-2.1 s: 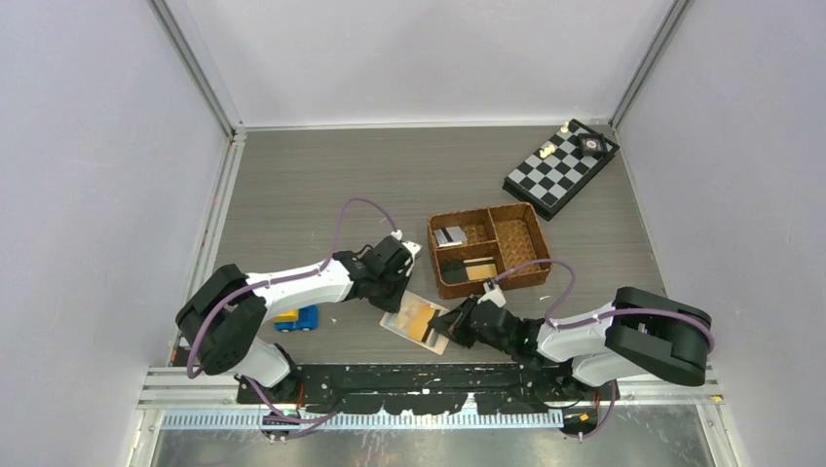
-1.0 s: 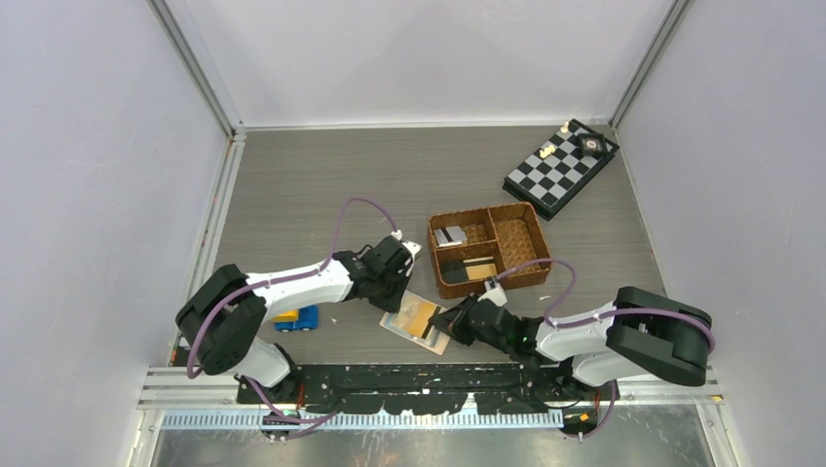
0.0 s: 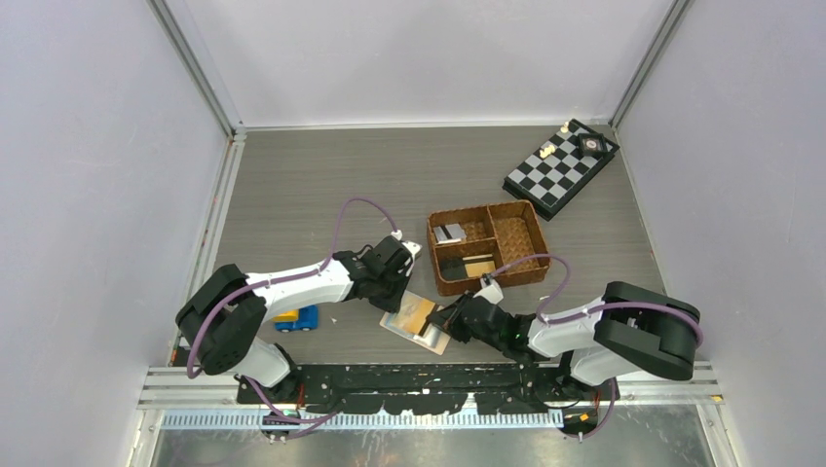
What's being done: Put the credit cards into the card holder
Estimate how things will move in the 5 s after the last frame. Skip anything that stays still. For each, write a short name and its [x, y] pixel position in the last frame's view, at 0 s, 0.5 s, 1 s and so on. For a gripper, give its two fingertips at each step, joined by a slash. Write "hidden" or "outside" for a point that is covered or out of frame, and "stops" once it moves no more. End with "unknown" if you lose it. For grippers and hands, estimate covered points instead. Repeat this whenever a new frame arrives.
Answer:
orange credit card with black stripe: [422, 320] [423, 321] [420, 320] [414, 316] [417, 316] [418, 317] [414, 315] [410, 312] [404, 306] [409, 304] [414, 304]
robot's left gripper: [395, 307]/[398, 308] [395, 306]/[398, 308] [395, 306]/[398, 308] [394, 306]/[398, 308] [383, 303]/[397, 310] [371, 296]/[388, 301] [379, 305]/[383, 306] [381, 305]/[382, 305] [377, 294]/[377, 294] [388, 292]/[388, 292] [417, 301]/[418, 302]
robot's right gripper: [430, 317]/[430, 317] [428, 318]/[428, 318] [429, 321]/[429, 321] [422, 315]/[422, 315] [424, 314]/[428, 318] [429, 320]/[438, 324] [424, 319]/[432, 322] [414, 314]/[422, 316] [419, 296]/[442, 299] [461, 279]/[484, 286] [472, 280]/[493, 289]

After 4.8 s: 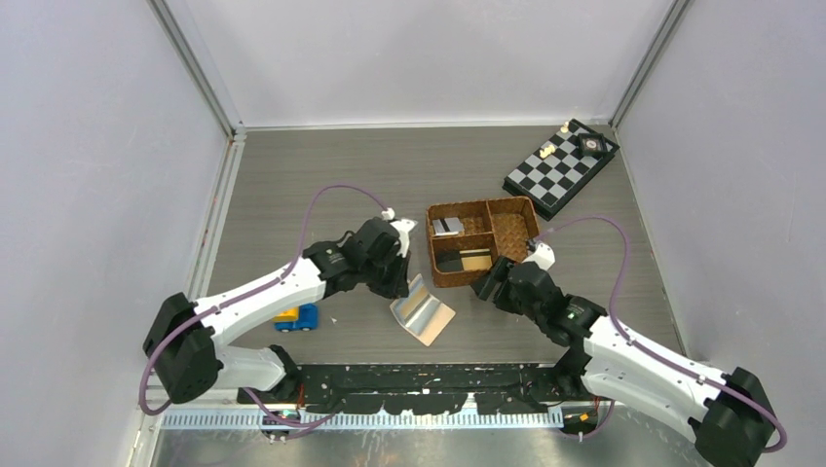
beige card holder: [422, 311] [428, 320] [427, 321] [428, 320] [430, 319] [431, 319] [431, 319] [431, 317] [429, 315] [431, 315] [435, 321]
robot's left gripper: [407, 293]/[408, 293] [438, 321]/[439, 322] [430, 317]/[453, 332] [397, 294]/[418, 302] [413, 323]/[427, 329] [418, 328]/[430, 333] [417, 329]/[428, 334] [414, 324]/[429, 330] [401, 309]/[418, 313] [416, 318]/[420, 318] [419, 321]/[420, 321]
robot's right gripper: [473, 284]/[495, 293] [472, 284]/[493, 293] [467, 288]/[485, 298] [462, 294]/[480, 303] [462, 293]/[481, 304] [457, 300]/[476, 311] [445, 307]/[465, 316] [451, 312]/[451, 312] [453, 312]/[453, 312] [451, 310]/[451, 310] [443, 299]/[466, 303]

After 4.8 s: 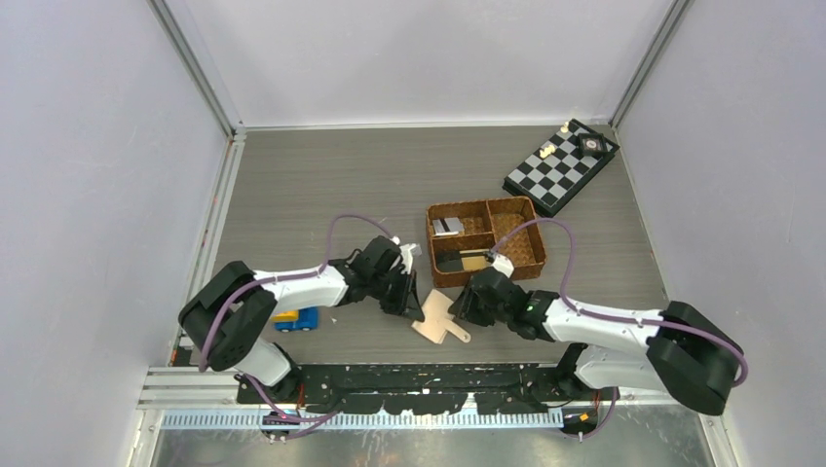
beige card holder: [435, 316] [436, 327] [436, 337] [432, 330] [425, 318] [402, 312] [394, 318] [390, 327] stops
robot's left gripper: [422, 318]/[422, 318] [421, 319]/[421, 319] [420, 333]/[421, 334] [416, 334]/[416, 334] [364, 257]/[391, 262] [330, 264]/[358, 257] [338, 282]/[361, 274] [354, 310]/[375, 305] [358, 326]/[379, 322] [362, 327]/[381, 325] [367, 327]/[383, 326]
robot's right gripper: [450, 310]/[458, 312] [439, 303]/[460, 301] [441, 309]/[460, 298] [435, 320]/[437, 319] [427, 300]/[429, 299] [393, 298]/[394, 295] [379, 331]/[389, 303] [388, 325]/[413, 305] [423, 323]/[438, 324] [422, 325]/[433, 327] [423, 327]/[431, 328]

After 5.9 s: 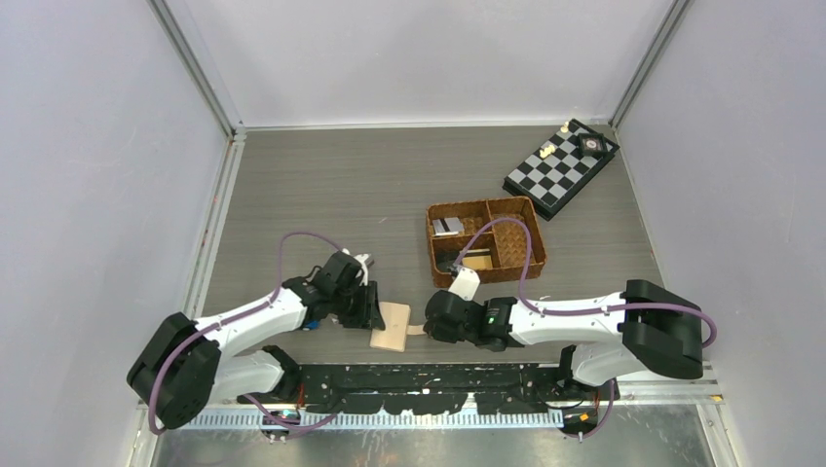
robot's right gripper: [426, 328]/[427, 328] [421, 323]/[421, 323] [406, 326]/[406, 326] [404, 328]/[404, 328] [402, 324]/[402, 324] stops

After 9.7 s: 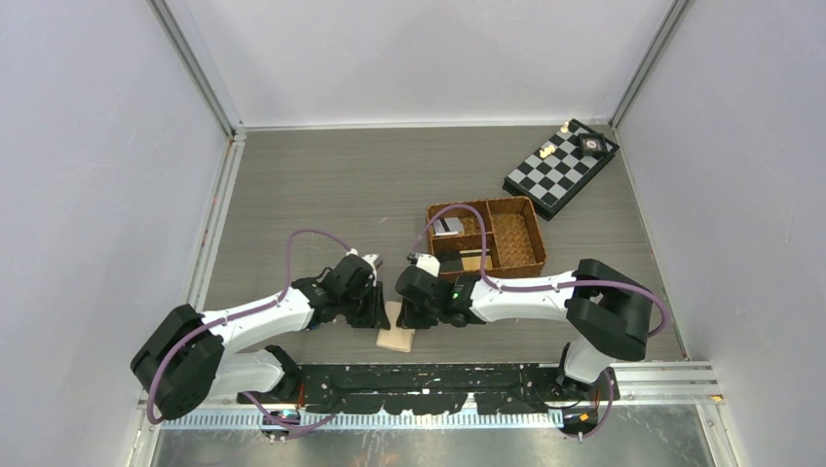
robot's right gripper: [401, 322]/[401, 322] [401, 322]/[401, 322] [421, 320]/[421, 320] [417, 325]/[417, 325] [408, 325]/[408, 325] [404, 324]/[404, 324] stops

